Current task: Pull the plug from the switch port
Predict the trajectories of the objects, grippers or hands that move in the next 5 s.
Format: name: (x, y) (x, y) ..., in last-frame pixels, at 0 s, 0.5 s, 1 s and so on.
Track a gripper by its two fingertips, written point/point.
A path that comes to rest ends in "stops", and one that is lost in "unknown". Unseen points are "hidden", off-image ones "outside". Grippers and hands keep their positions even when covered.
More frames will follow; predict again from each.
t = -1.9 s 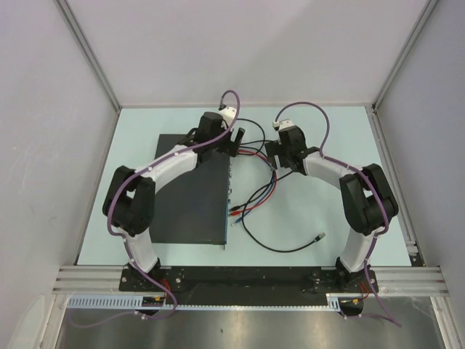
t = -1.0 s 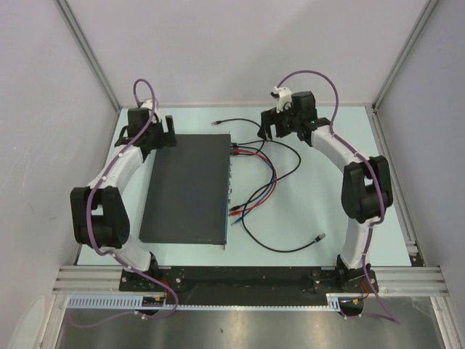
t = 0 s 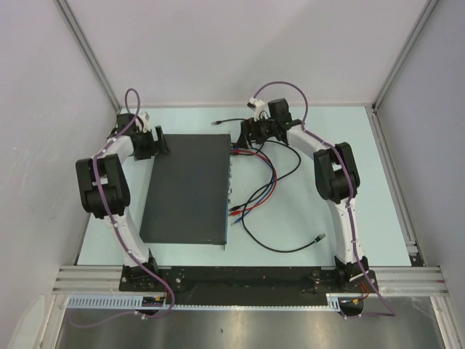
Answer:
dark grey network switch: (189, 188) (189, 188) (194, 187) (197, 186) stops
long black ethernet cable: (273, 195) (273, 195) (279, 196) (282, 196) stops
medium black ethernet cable: (257, 178) (257, 178) (264, 179) (268, 179) stops
short black ethernet cable: (246, 135) (246, 135) (252, 137) (256, 138) stops
red ethernet cable: (259, 182) (259, 182) (265, 184) (268, 184) stops
blue ethernet cable: (257, 186) (257, 186) (264, 187) (267, 187) stops
robot's left gripper: (150, 156)/(168, 151) (160, 148)/(170, 146) (173, 142)/(181, 141) (176, 140)/(192, 141) (198, 139)/(198, 139) (205, 151)/(205, 151) (209, 131)/(225, 136) (216, 119)/(236, 124) (226, 133)/(241, 140) (244, 138)/(248, 141) (242, 137)/(246, 140)
robot's right gripper: (236, 146)/(249, 139) (237, 147)/(250, 141) (243, 156)/(257, 150) (251, 146)/(264, 145) (251, 127)/(258, 126) (254, 141)/(258, 141) (260, 144)/(265, 143) (271, 142)/(279, 139) (284, 144)/(293, 140) stops

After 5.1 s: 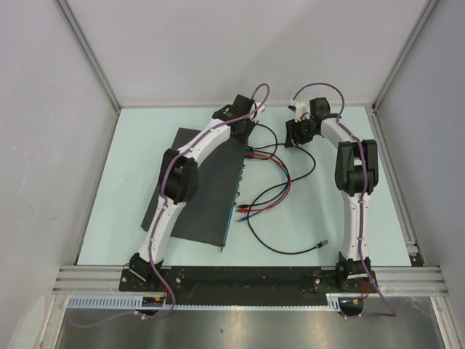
long black ethernet cable: (283, 196) (283, 196) (283, 196) (283, 196) (283, 196) (283, 197) (283, 198) (283, 198) (278, 202) (278, 203) (280, 206)
robot's right gripper: (286, 146)/(294, 144) (285, 147)/(293, 144) (285, 148)/(294, 145) (285, 149)/(294, 146) (285, 149)/(294, 146) (285, 149)/(294, 146) (285, 150)/(293, 147) (287, 151)/(293, 148) (292, 150)/(292, 150) (299, 153)/(299, 153) (310, 165)/(310, 165)

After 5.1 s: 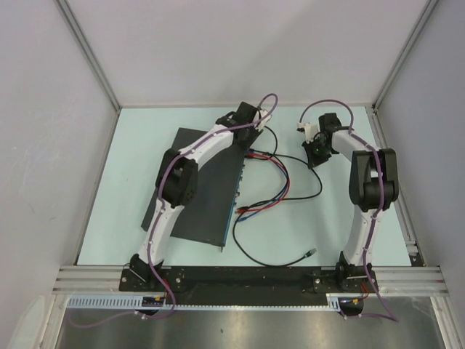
long black ethernet cable: (280, 207) (305, 194) (323, 179) (317, 183) stops
medium black ethernet cable: (270, 180) (279, 178) (285, 178) stops
red ethernet cable: (270, 184) (280, 184) (286, 183) stops
blue ethernet cable: (269, 187) (279, 187) (284, 186) stops
robot's left gripper: (242, 141)/(247, 146) (231, 137)/(243, 146) (226, 136)/(241, 146) (224, 132)/(239, 142) (218, 129)/(234, 134) (205, 155)/(218, 161) (198, 160)/(212, 165) (201, 160)/(215, 166) stops
robot's right gripper: (310, 167)/(310, 167) (345, 146)/(345, 146) (382, 115)/(382, 115) (335, 133)/(353, 130) (280, 144)/(289, 138) (262, 144)/(266, 143) (255, 145)/(258, 146) (248, 149)/(250, 151) stops

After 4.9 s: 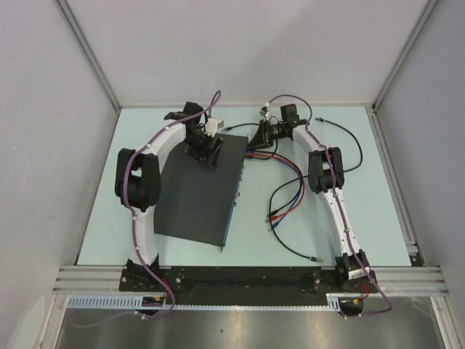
medium black ethernet cable: (284, 179) (284, 179) (284, 179) (284, 179) (285, 178) (290, 178) (291, 171) (310, 152) (326, 143) (327, 155) (324, 161)
short black ethernet cable: (258, 139) (258, 139) (258, 139) (258, 139) (258, 139) (266, 140) (273, 141) stops
robot's right gripper: (247, 148)/(248, 149) (247, 148)/(248, 149) (247, 149)/(247, 149) (249, 149)/(249, 149) (250, 148)/(250, 148) (259, 147)/(259, 147) (259, 137)/(259, 137) (281, 96)/(281, 96) (322, 88)/(322, 88) (323, 116)/(334, 118) (323, 145)/(333, 146)

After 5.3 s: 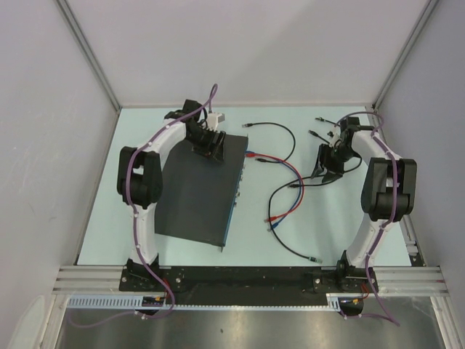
medium black ethernet cable: (324, 161) (324, 161) (323, 161) (315, 160) (297, 162) (312, 134) (337, 126) (340, 141) stops
robot's right gripper: (312, 177)/(322, 180) (309, 179)/(319, 185) (311, 181)/(324, 187) (314, 180)/(320, 184) (310, 177)/(310, 177) (321, 151)/(321, 151) (349, 137)/(349, 137) (326, 110)/(342, 114) (277, 134)/(286, 133) (285, 135)/(296, 132) (298, 135)/(298, 135)

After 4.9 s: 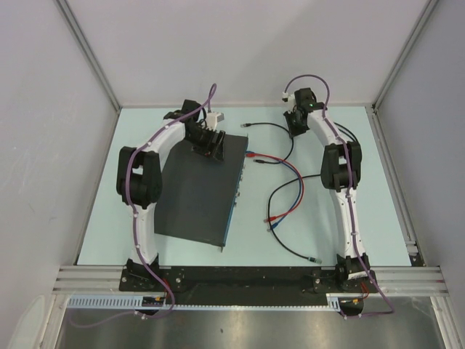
short black ethernet cable: (273, 142) (308, 141) (337, 148) stops
robot's right gripper: (292, 137)/(293, 136) (326, 130)/(326, 130) (357, 132)/(361, 130) (288, 113)/(303, 108) (263, 139)/(267, 143) (253, 145)/(256, 148) (250, 147)/(252, 150) (247, 150)/(249, 152) stops

